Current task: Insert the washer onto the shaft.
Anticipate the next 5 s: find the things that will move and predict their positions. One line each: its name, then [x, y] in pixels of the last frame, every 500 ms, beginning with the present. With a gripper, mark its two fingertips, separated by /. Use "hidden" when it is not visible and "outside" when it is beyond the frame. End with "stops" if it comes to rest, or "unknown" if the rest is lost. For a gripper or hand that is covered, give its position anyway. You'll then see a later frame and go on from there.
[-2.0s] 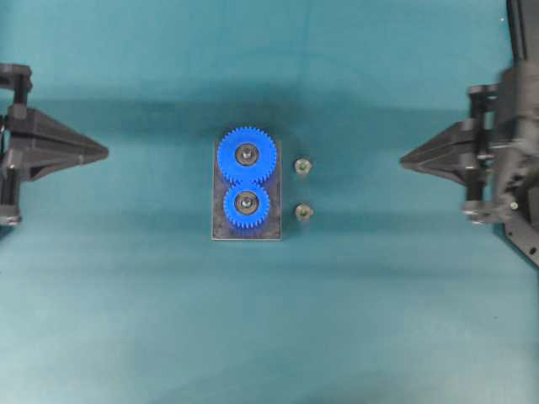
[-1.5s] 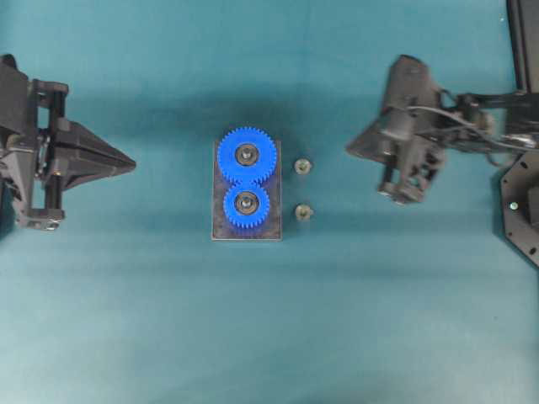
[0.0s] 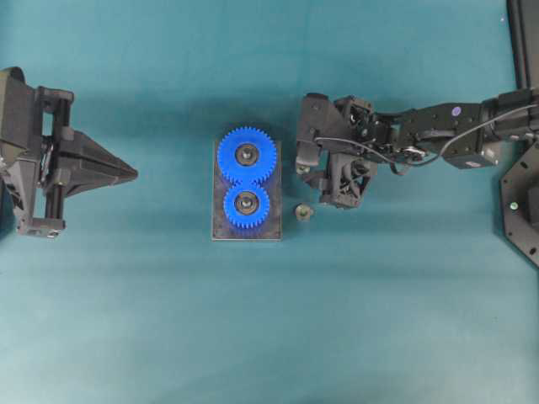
metal washer: [303, 166] [303, 166] hidden [263, 151] [246, 153] stops
right gripper: [301, 157]/[301, 177] [302, 160]/[301, 173] [294, 154]/[293, 167] [266, 146]/[265, 157] [248, 148]/[247, 160] [246, 148]/[245, 161] [245, 147]/[244, 161] [251, 144]/[250, 164] [272, 140]/[270, 177] [302, 178]/[300, 220] [304, 191]/[302, 229]

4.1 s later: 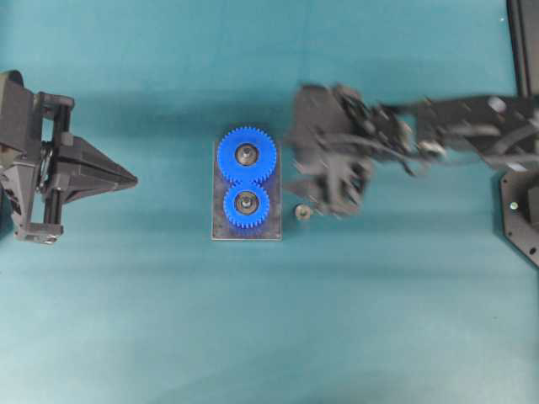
metal washer: [304, 212] [304, 212] hidden hidden hidden hidden [255, 199] [245, 200] [246, 202] hidden hidden
right gripper: [284, 140]/[283, 186] [307, 187]/[304, 227] [303, 192]/[302, 229] [302, 200]/[301, 223] [303, 204]/[302, 216] [284, 198]/[283, 211] [258, 193]/[257, 206] [246, 194]/[246, 207] stops

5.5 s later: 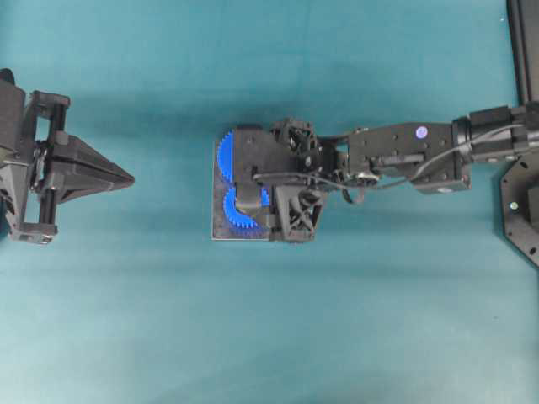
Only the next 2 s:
right gripper: [243, 195]/[243, 210] [244, 193]/[244, 208] [261, 179]/[261, 202] [290, 157]/[289, 192] [307, 144]/[306, 185]

